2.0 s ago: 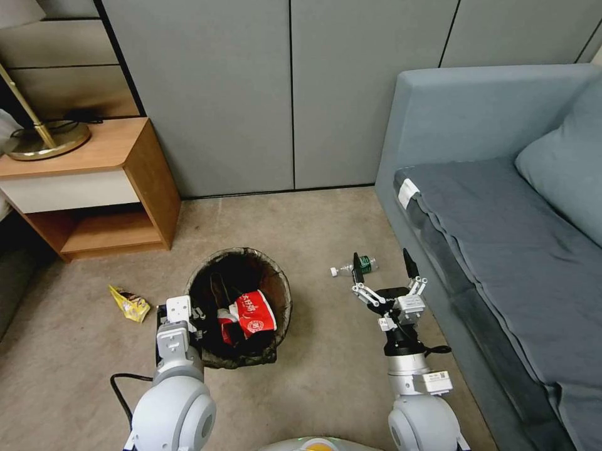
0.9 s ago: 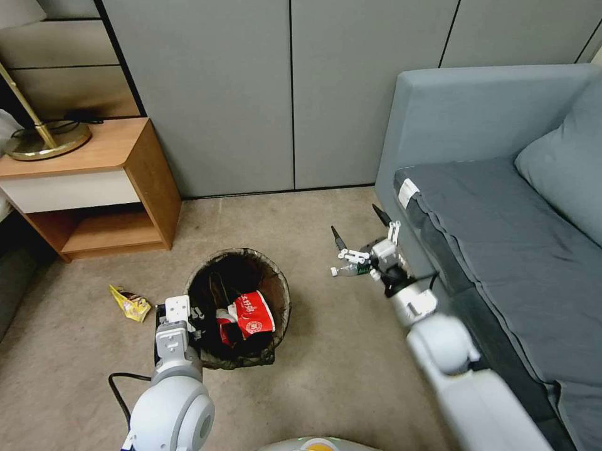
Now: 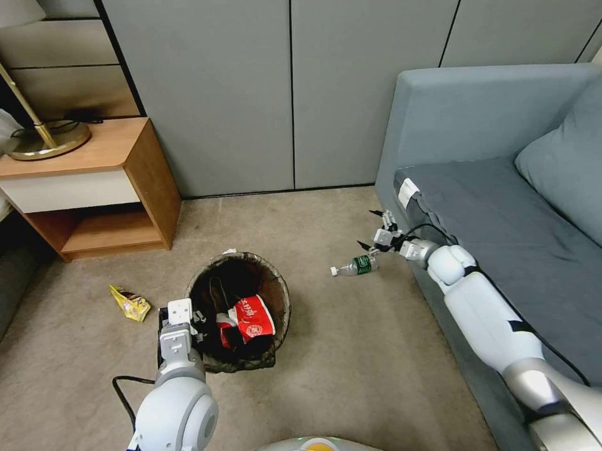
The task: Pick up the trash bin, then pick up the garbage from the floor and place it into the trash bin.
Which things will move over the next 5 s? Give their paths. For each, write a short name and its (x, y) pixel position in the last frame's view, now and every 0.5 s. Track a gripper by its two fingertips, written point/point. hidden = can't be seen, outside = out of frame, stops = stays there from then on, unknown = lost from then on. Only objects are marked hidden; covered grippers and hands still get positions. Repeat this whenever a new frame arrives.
robot's right gripper: (372, 211)/(360, 240) (356, 229)/(350, 257) (354, 241)/(350, 269) (362, 243)/(357, 270) (361, 241)/(354, 268) (355, 244)/(349, 271) (359, 247)/(351, 273) (358, 245)/(347, 269) (357, 250)/(344, 274) stops

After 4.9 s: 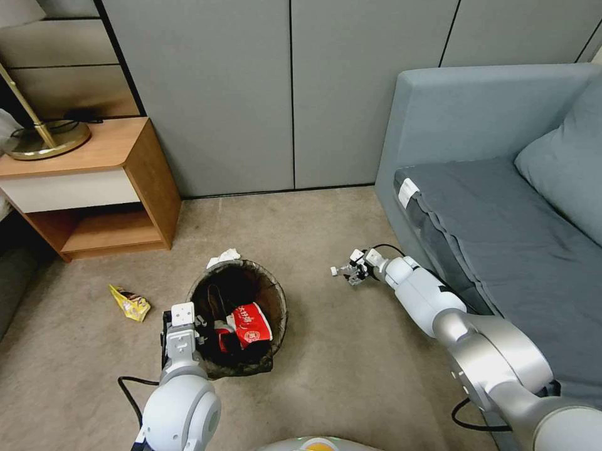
robot's right gripper: (360, 253)/(345, 275) (358, 254)/(343, 276) (361, 256)/(345, 277) (362, 253)/(345, 273) (359, 251)/(342, 271) (355, 252)/(338, 272) (356, 256)/(339, 276) (357, 256)/(340, 276) (355, 258)/(341, 274) (350, 265)/(345, 270) (350, 268)/(348, 270)

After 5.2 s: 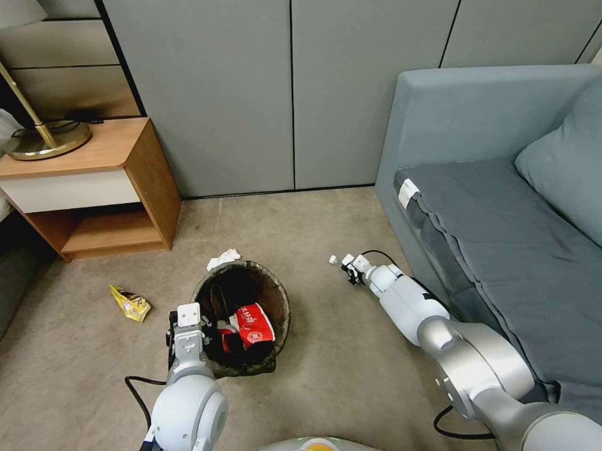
plastic bottle with green label: (353, 269) (351, 268) (352, 222) (312, 184) (262, 250) (257, 272) (251, 292) (242, 300) (242, 314) (233, 315) (229, 310)
robot's left gripper: (190, 308)/(190, 308) (187, 306)/(188, 306) (186, 306)/(186, 306) (193, 306)/(193, 306) (199, 306)/(199, 306) (200, 305)/(200, 305) (203, 305)/(203, 305) (203, 304)/(203, 304) (201, 303)/(201, 303) (192, 302)/(193, 302) (187, 296)/(187, 296)
robot's right gripper: (349, 268)/(348, 270) (349, 261)/(347, 262) (353, 217)/(350, 218) (321, 184)/(318, 185) (267, 250)/(264, 253) (259, 284)/(256, 287) (260, 291)/(256, 295) (268, 287)/(246, 308) (272, 267)/(234, 300) (332, 201)/(280, 224) (396, 235)/(347, 241)

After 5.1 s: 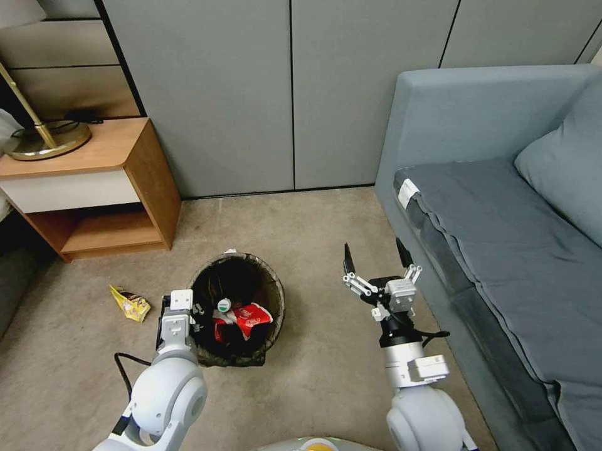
plastic bottle with green label: (229, 309) (244, 306) (250, 306) stops
crumpled white tissue: (226, 272) hidden hidden (297, 262) (328, 264) (347, 265) (347, 265) (347, 268) (350, 282) stops
robot's right gripper: (396, 242)/(347, 248) (385, 256)/(339, 262) (384, 251)/(337, 257) (384, 249)/(337, 255) (382, 249)/(335, 256) (380, 249)/(334, 256) (378, 250)/(333, 257) (380, 253)/(335, 259) (376, 249)/(330, 258) (377, 238)/(331, 247) (372, 234)/(333, 237)

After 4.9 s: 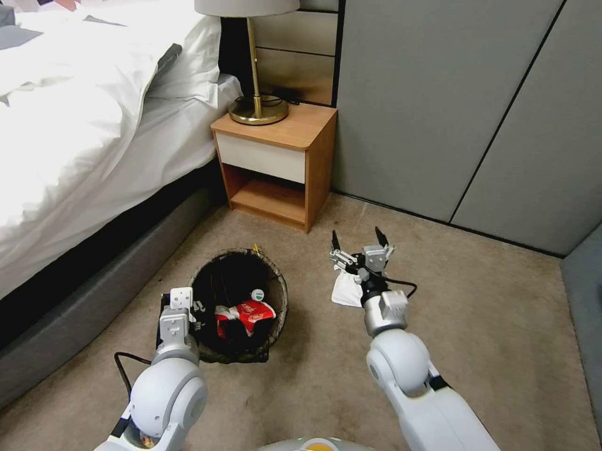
crumpled white tissue: (350, 282) (350, 282) (350, 282) (350, 282) (350, 282) (350, 281) (351, 280) (351, 273) (334, 268) (292, 277) (250, 286)
robot's right gripper: (375, 229)/(334, 233) (370, 259)/(337, 260) (372, 271)/(342, 273) (367, 275)/(338, 277) (365, 284)/(337, 287) (358, 289)/(340, 292) (352, 290)/(350, 290) (350, 285)/(350, 285) (341, 245)/(341, 245) (276, 238)/(276, 238) (245, 292)/(244, 293)

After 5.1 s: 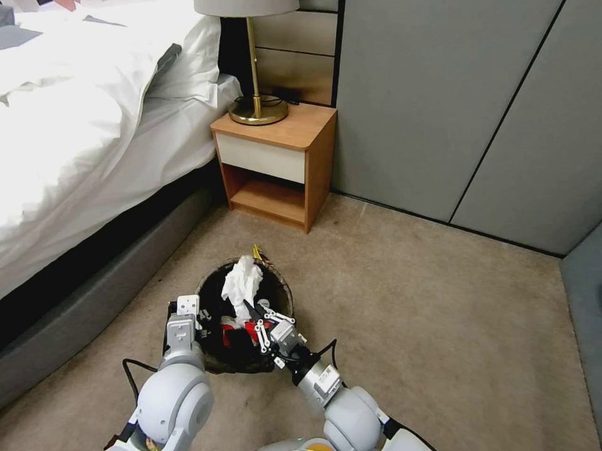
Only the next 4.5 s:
crumpled white tissue: (242, 288) (248, 293) (254, 298) (253, 324) (254, 324) (249, 327) (247, 327) (247, 325) stops
robot's right gripper: (245, 297)/(244, 297) (257, 305)/(255, 306) (264, 299)/(242, 317) (277, 298)/(240, 324) (281, 301)/(244, 320) (300, 230)/(251, 253) (374, 237)/(325, 246) (375, 252)/(329, 260) (373, 252)/(327, 261) (370, 249)/(326, 258)

